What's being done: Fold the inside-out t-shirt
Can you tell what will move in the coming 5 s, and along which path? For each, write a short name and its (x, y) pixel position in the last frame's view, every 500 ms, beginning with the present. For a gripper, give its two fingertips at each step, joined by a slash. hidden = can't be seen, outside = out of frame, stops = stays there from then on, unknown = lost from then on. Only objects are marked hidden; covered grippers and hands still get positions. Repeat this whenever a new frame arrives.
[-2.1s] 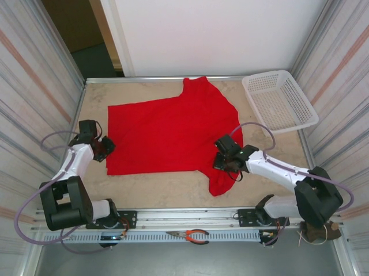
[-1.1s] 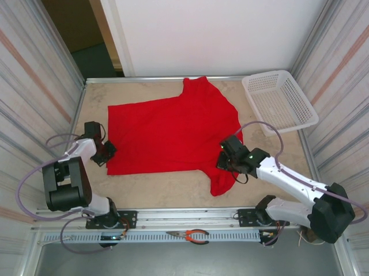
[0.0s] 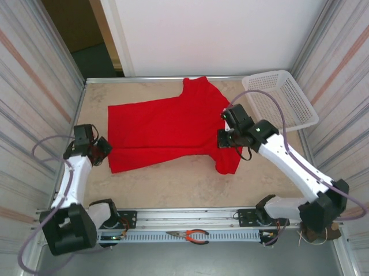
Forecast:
red t-shirt: (178, 127) (179, 127) (179, 126) (179, 126) (179, 126) (179, 125) (179, 125) (179, 125) (183, 128) (188, 133) (188, 133)
robot's left gripper: (107, 150)/(107, 149) (107, 131)/(107, 131) (106, 130)/(112, 126) (115, 144)/(121, 137) (118, 148)/(124, 141) (118, 149)/(124, 142) (109, 145)/(116, 137) (115, 152)/(121, 144) (113, 154)/(120, 145) (110, 156)/(117, 147) (130, 143)/(138, 136)
robot's right gripper: (220, 140)/(220, 140) (212, 126)/(212, 126) (214, 129)/(221, 129) (206, 153)/(217, 149) (212, 146)/(212, 146) (225, 114)/(230, 113) (234, 141)/(248, 142) (229, 149)/(235, 151) (245, 157)/(245, 157) (244, 159)/(255, 164) (238, 151)/(245, 155)

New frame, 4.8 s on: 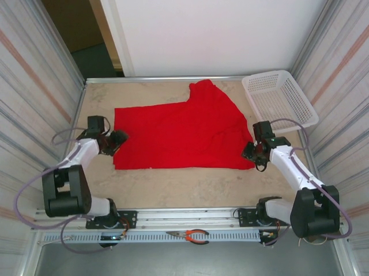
red t-shirt: (188, 133) (186, 135) (182, 143) (181, 144) (181, 144) (180, 143) stops
robot's left gripper: (119, 147)/(127, 139) (130, 148)/(137, 140) (121, 161)/(129, 152) (109, 146)/(118, 137) (109, 146)/(118, 137) (109, 146)/(118, 137) (109, 146)/(118, 137) (110, 148)/(118, 139) stops
robot's right gripper: (245, 155)/(251, 158) (240, 158)/(247, 162) (245, 164)/(252, 170) (213, 136)/(221, 137) (207, 147)/(212, 147) (209, 144)/(209, 144) (201, 134)/(206, 134) (229, 140)/(236, 142) (228, 141)/(234, 143) (229, 141)/(236, 143) (234, 140)/(234, 140)

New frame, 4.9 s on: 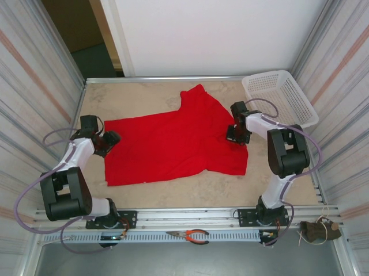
red t-shirt: (179, 141) (181, 139) (181, 140) (185, 143) (188, 144) stops
robot's left gripper: (110, 149)/(119, 140) (110, 149)/(119, 140) (117, 152)/(125, 143) (129, 165)/(136, 156) (116, 149)/(125, 141) (131, 166)/(139, 157) (120, 164)/(128, 153) (116, 129)/(128, 120) (116, 126)/(128, 118) (120, 130)/(132, 121) (124, 135)/(135, 125)
robot's right gripper: (233, 141)/(233, 141) (236, 128)/(239, 128) (239, 147)/(247, 150) (239, 159)/(246, 165) (246, 167)/(251, 174) (248, 170)/(254, 180) (250, 167)/(256, 177) (218, 96)/(229, 101) (211, 94)/(222, 96) (209, 94)/(218, 96) (219, 110)/(219, 110)

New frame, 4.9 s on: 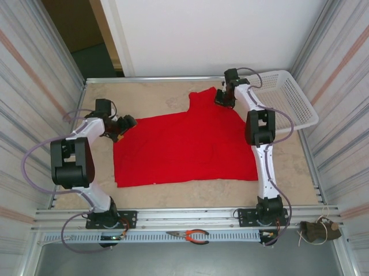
robot's left gripper: (124, 135)/(135, 126) (121, 131)/(133, 121) (113, 123)/(125, 113) (111, 120)/(123, 110) (111, 120)/(122, 113) (117, 121)/(125, 118) (123, 119)/(123, 119) (118, 108)/(119, 108) (116, 116)/(126, 113) (121, 115)/(132, 113) (121, 118)/(129, 117)
robot's right gripper: (217, 104)/(217, 104) (219, 108)/(226, 111) (223, 94)/(232, 97) (224, 101)/(230, 103) (226, 102)/(226, 102) (226, 102)/(226, 102) (227, 99)/(227, 100) (230, 80)/(230, 80) (229, 86)/(229, 86) stops

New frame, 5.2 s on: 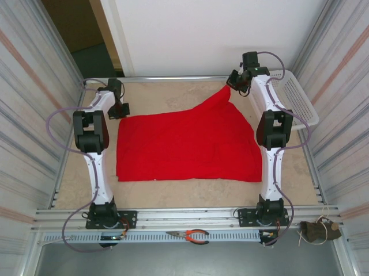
red t-shirt: (190, 144) (190, 143) (189, 146) (189, 149) (189, 151) stops
robot's left gripper: (123, 118)/(124, 118) (125, 113)/(125, 113) (124, 119)/(124, 119) (119, 122)/(119, 122) (119, 130)/(119, 130) (117, 137)/(122, 132) (118, 128)/(125, 122) (123, 133)/(131, 127) stops
robot's right gripper: (229, 85)/(229, 85) (231, 91)/(231, 91) (229, 106)/(229, 106) (231, 118)/(231, 118) (237, 129)/(237, 129) (233, 147)/(241, 150) (225, 134)/(233, 136) (217, 138)/(224, 140) (219, 141)/(219, 141) (207, 154)/(207, 154) (220, 153)/(226, 154)

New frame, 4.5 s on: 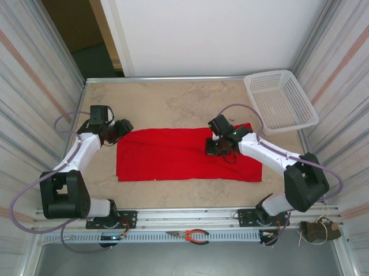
robot's left gripper: (123, 134)/(131, 128) (124, 134)/(132, 128) (125, 134)/(133, 128) (129, 135)/(137, 129) (141, 145)/(149, 140) (139, 146)/(148, 140) (121, 131)/(129, 124) (124, 138)/(132, 130) (130, 136)/(130, 136) (129, 131)/(131, 129) (130, 119)/(134, 116)
robot's right gripper: (209, 151)/(209, 151) (217, 154)/(223, 155) (219, 162)/(221, 162) (230, 130)/(241, 133) (238, 135)/(240, 136) (245, 136)/(254, 139) (225, 145)/(233, 147) (226, 156)/(233, 159) stops

